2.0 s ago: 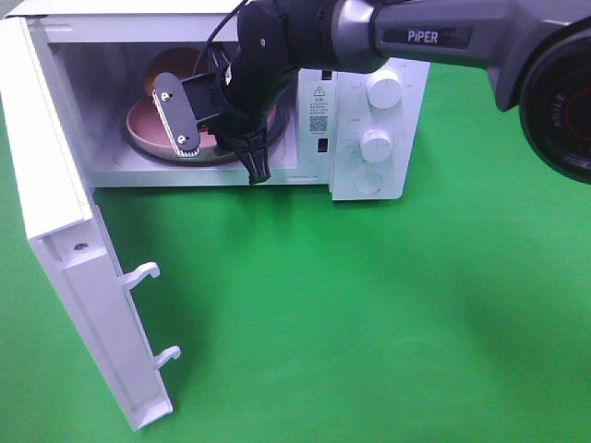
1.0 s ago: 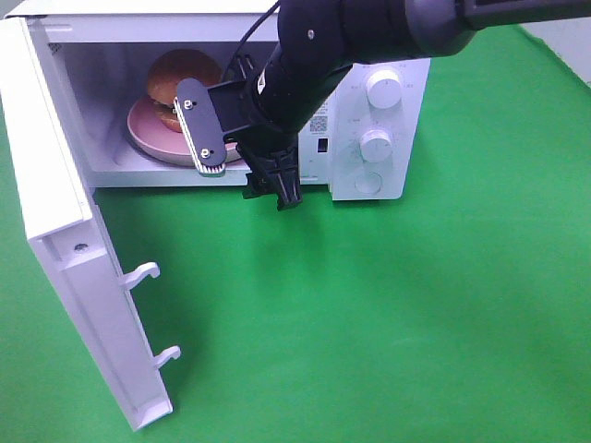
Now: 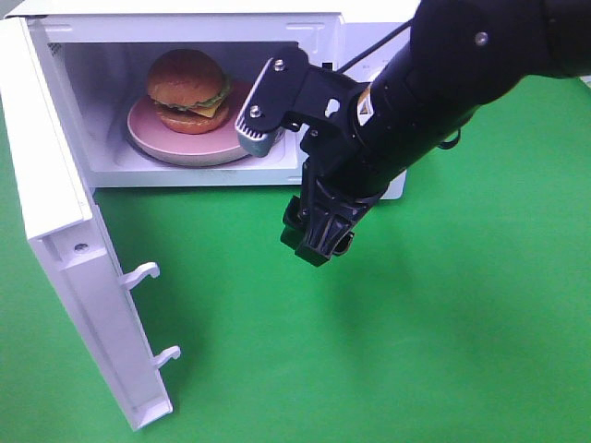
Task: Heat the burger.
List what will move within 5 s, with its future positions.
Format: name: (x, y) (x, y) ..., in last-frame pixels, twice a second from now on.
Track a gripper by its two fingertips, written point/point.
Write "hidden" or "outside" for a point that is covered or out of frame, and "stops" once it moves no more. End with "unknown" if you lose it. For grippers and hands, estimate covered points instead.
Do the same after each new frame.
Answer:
right gripper: (286, 239)/(290, 214) (366, 287)/(364, 248) (470, 344)/(485, 299) (555, 341)/(587, 319) outside outside outside outside outside outside outside

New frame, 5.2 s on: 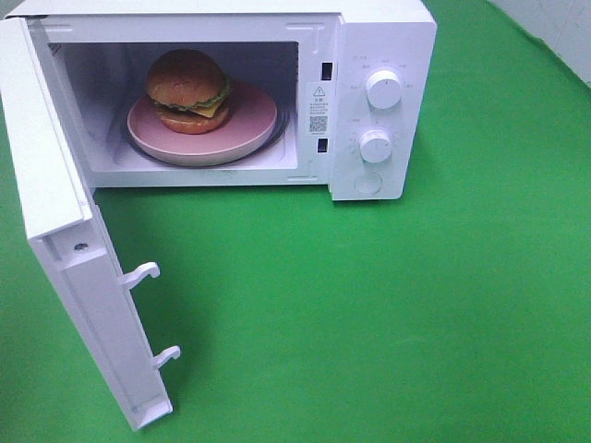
white microwave door: (74, 210) (74, 210) (74, 210) (74, 210) (74, 210) (74, 210) (88, 206) (133, 186) (166, 156) (179, 136) (184, 122)
left gripper: outside outside outside outside outside outside (24, 161)/(27, 169) (83, 150)/(86, 158) (138, 131)/(141, 140) (195, 115)/(198, 123) (248, 101)/(252, 108)

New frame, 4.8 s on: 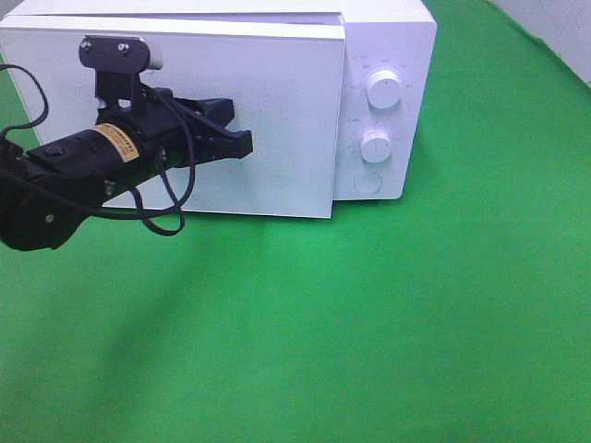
left gripper: (229, 105)/(233, 113) (277, 95)/(280, 101) (288, 108)/(293, 115) (287, 162)/(296, 169) (260, 209)/(271, 215) (166, 186)/(179, 193) outside outside outside outside outside

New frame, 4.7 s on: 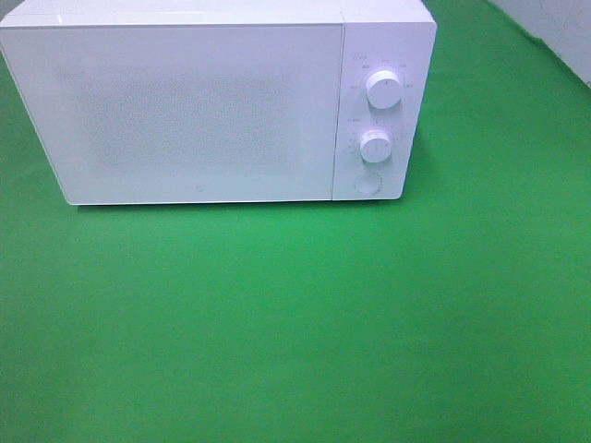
right gripper: outside outside outside outside outside outside outside outside outside (471, 161)/(549, 168) (403, 157)/(483, 160)

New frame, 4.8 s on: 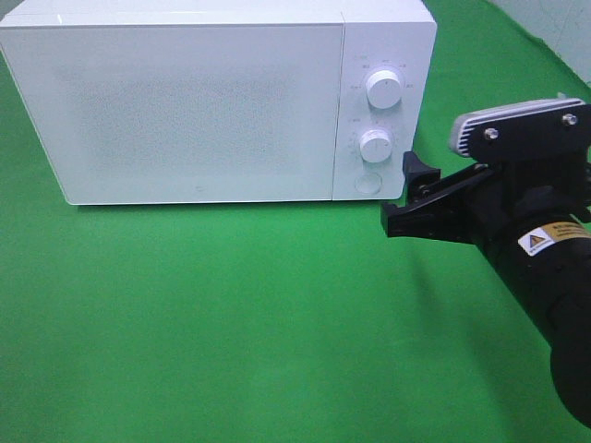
right gripper: (409, 158)/(489, 162) (395, 156)/(473, 158) (380, 154)/(456, 155) (366, 151)/(440, 152) (354, 148)/(424, 149) (342, 145)/(409, 145) (350, 145)/(401, 145) (358, 145)/(392, 146) (360, 145)/(391, 146) (363, 139)/(388, 152) (369, 134)/(381, 158)

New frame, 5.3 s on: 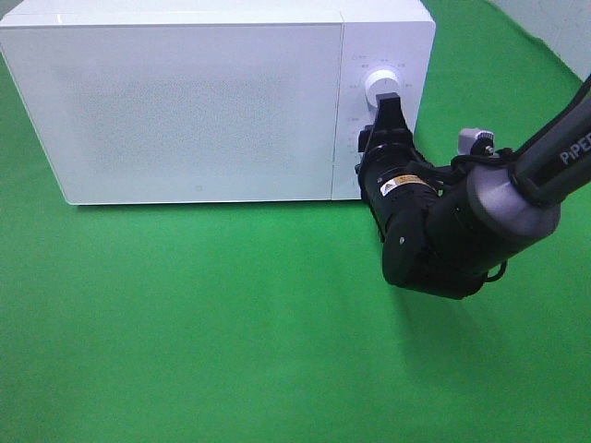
right gripper: (373, 131)/(376, 162) (378, 131)/(371, 162) (378, 131)/(371, 162) (376, 129)/(369, 166) (376, 121)/(372, 176) (372, 121)/(387, 181) (373, 144)/(414, 179) (396, 210)/(450, 213) (423, 281)/(480, 261) outside outside

